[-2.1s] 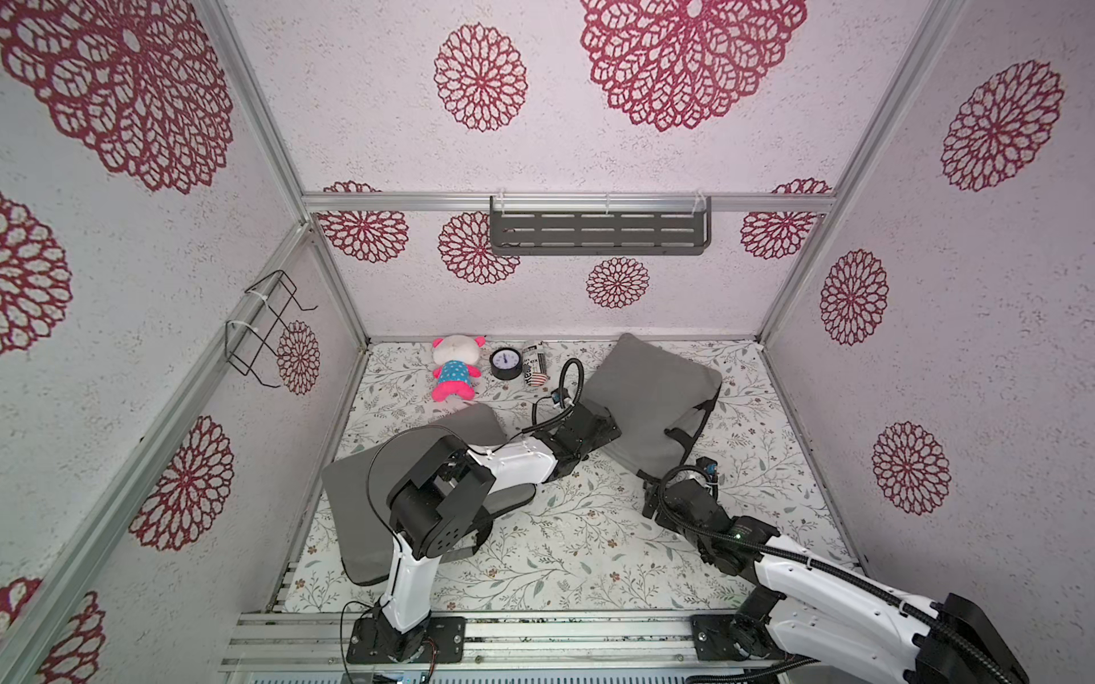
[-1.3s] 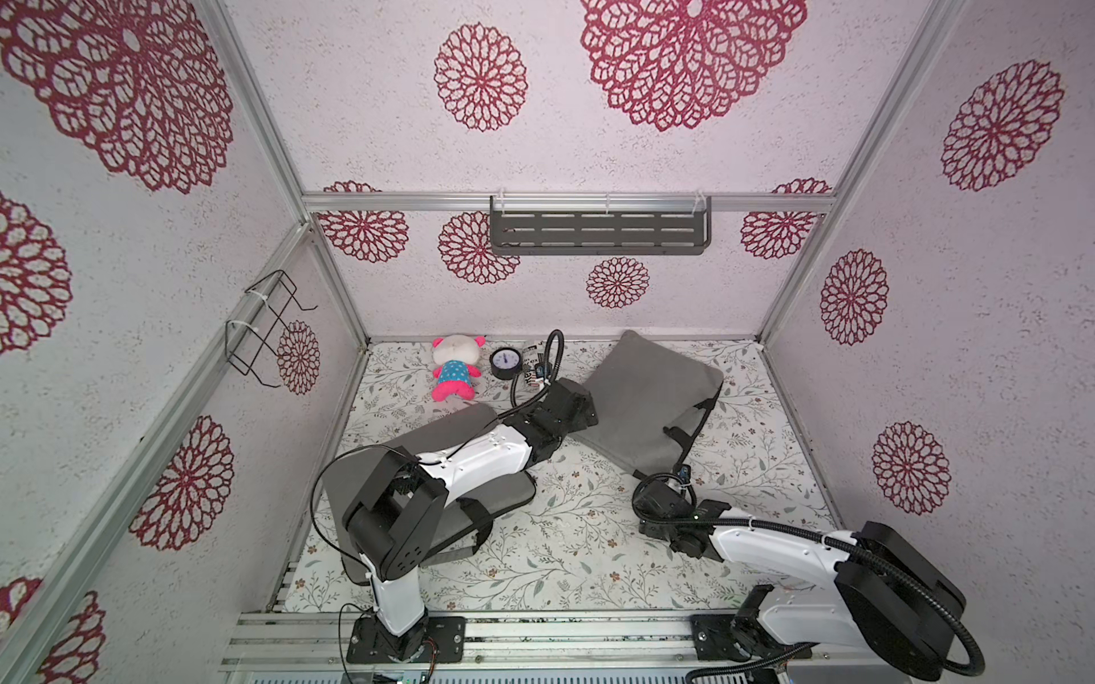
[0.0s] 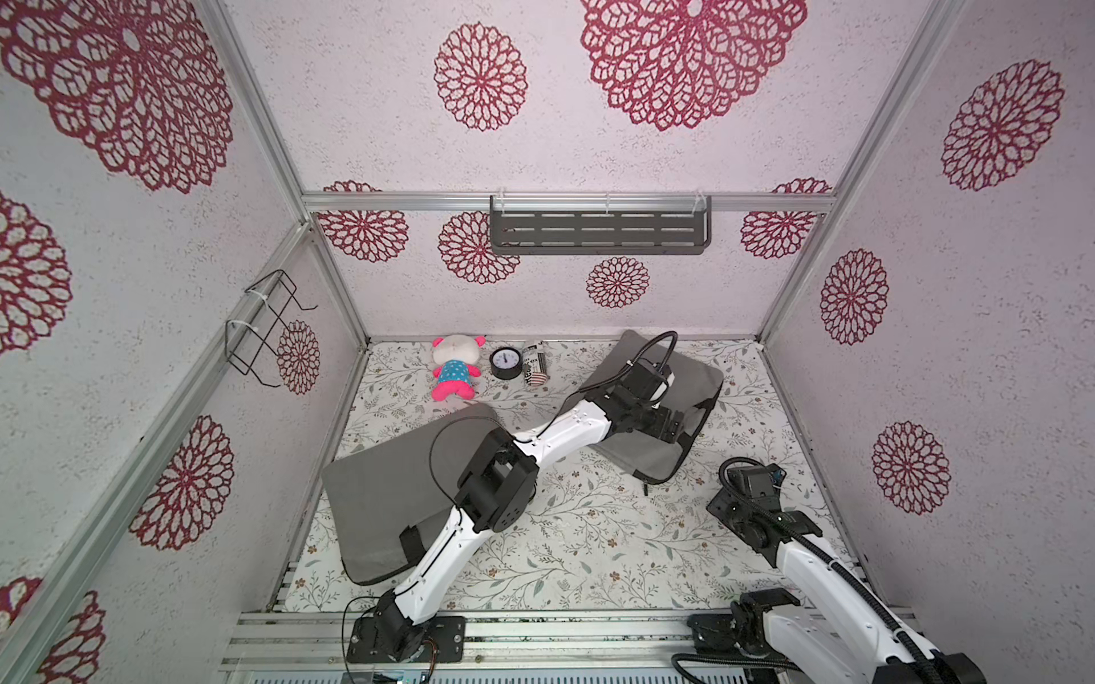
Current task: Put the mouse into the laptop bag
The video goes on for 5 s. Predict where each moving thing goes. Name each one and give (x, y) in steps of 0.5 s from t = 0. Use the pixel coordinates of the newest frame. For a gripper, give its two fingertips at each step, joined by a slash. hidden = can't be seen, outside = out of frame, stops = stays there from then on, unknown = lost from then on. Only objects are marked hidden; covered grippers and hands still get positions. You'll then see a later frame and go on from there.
robot's left gripper: (648, 414)/(683, 427) (649, 412)/(683, 430) (662, 422)/(662, 422) (659, 387)/(661, 387) (666, 384)/(667, 384) (669, 385)/(670, 385) (664, 385)/(665, 385) (663, 384)/(664, 384) (666, 387)/(668, 387) (662, 389)/(666, 389) (574, 390)/(615, 384)
robot's right gripper: (718, 500)/(739, 518) (719, 499)/(739, 518) (717, 494)/(736, 513) (726, 457)/(740, 476) (716, 407)/(727, 425) (695, 382)/(707, 400) (695, 393)/(708, 411) (740, 393)/(742, 396) (720, 374)/(722, 377) (715, 378)/(723, 390) (671, 417)/(696, 438)

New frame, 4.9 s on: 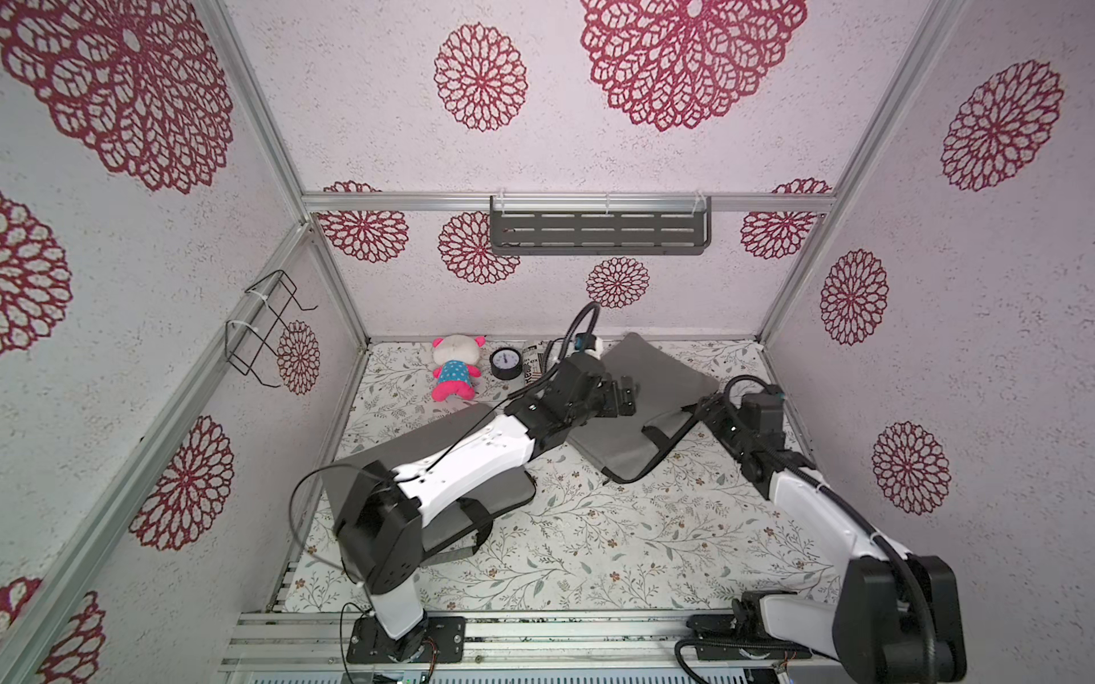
robot's left gripper: (596, 387)/(638, 385) (541, 413)/(579, 401) (544, 425)/(580, 413) (549, 421)/(584, 407) (551, 423)/(585, 408) (552, 422)/(586, 408) (558, 430)/(590, 414) (576, 447)/(605, 428) (581, 438)/(582, 437) (554, 440)/(581, 419) (569, 479)/(598, 458)
robot's right gripper: (702, 400)/(723, 424) (634, 466)/(658, 481) (662, 457)/(663, 458) (643, 452)/(662, 461) (633, 475)/(653, 484) (630, 472)/(646, 478) (637, 477)/(638, 477) (617, 477)/(618, 477) (635, 487)/(636, 488) (633, 483)/(634, 483) (588, 484)/(589, 484)

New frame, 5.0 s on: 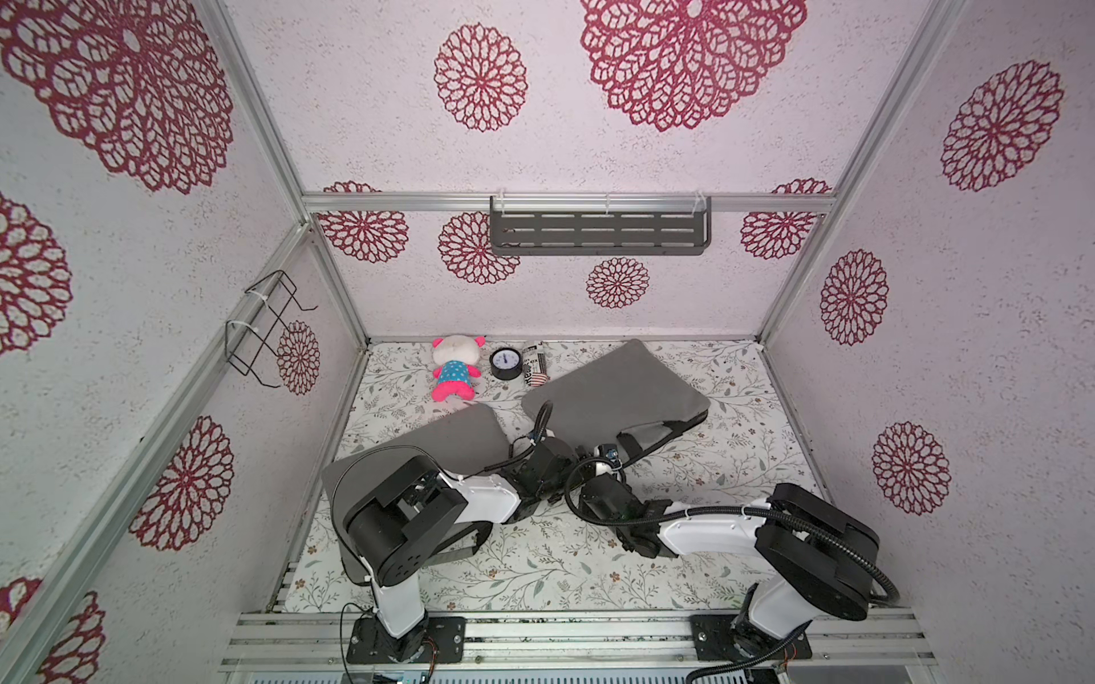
grey laptop bag with black handles: (614, 405) (614, 409) (616, 413) (612, 424) (635, 417) (632, 419) (623, 419) stops
robot's left gripper: (569, 480)/(597, 459) (575, 472)/(577, 471) (571, 460)/(572, 459) (529, 451)/(531, 450) (533, 395)/(551, 380) (578, 436)/(612, 420) (611, 472)/(638, 455) (614, 461)/(615, 460) (605, 461)/(609, 458) (610, 483)/(630, 472) (623, 482)/(624, 481)
robot's right gripper: (587, 485)/(588, 485) (586, 493)/(587, 493) (641, 470)/(642, 471) (692, 486)/(693, 487) (696, 492)/(697, 493) (648, 501)/(649, 502) (634, 502)/(635, 502) (638, 505)/(639, 505) (644, 504)/(645, 504) (622, 506)/(623, 506) (626, 505)/(627, 505)

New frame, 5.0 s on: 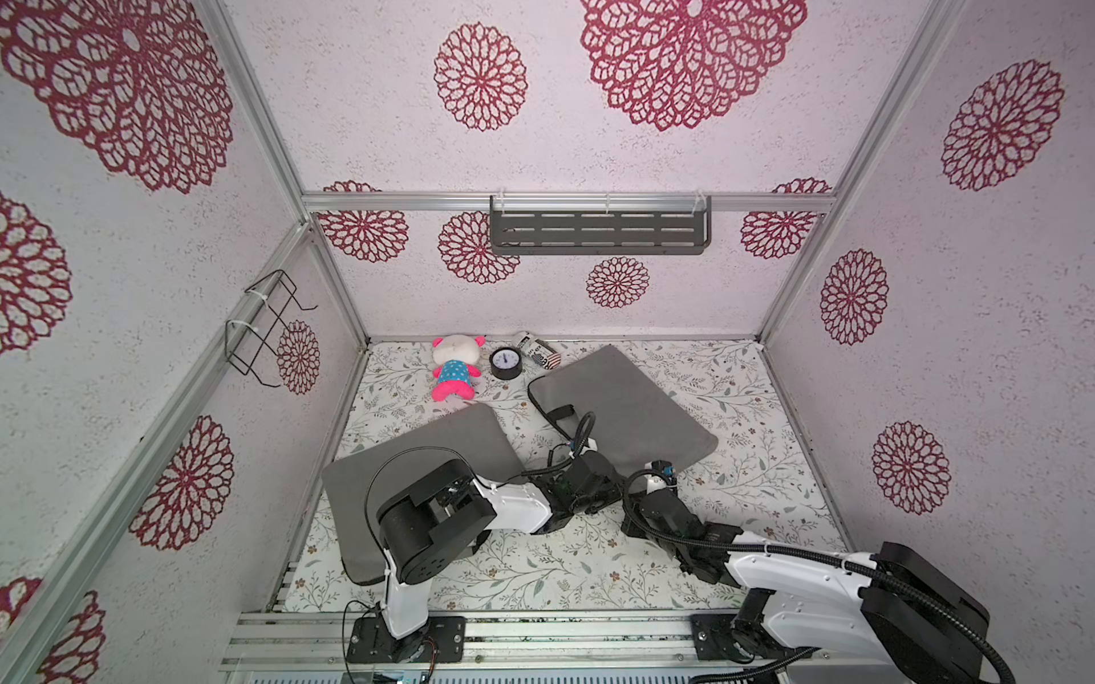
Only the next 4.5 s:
robot's left gripper: (622, 483)/(625, 481) (626, 484)/(627, 483) (616, 482)/(618, 481) (570, 479)/(596, 461) (548, 432)/(577, 411) (575, 410)/(605, 395) (530, 384)/(571, 371) (374, 466)/(420, 447) (357, 461)/(399, 440) (362, 429)/(403, 411)
robot's right gripper: (625, 505)/(626, 505) (650, 503)/(651, 504) (646, 502)/(647, 503) (656, 481)/(691, 499) (671, 461)/(709, 482) (672, 444)/(710, 464) (690, 436)/(733, 453) (702, 458)/(749, 461) (711, 431)/(756, 438) (708, 430)/(752, 436)

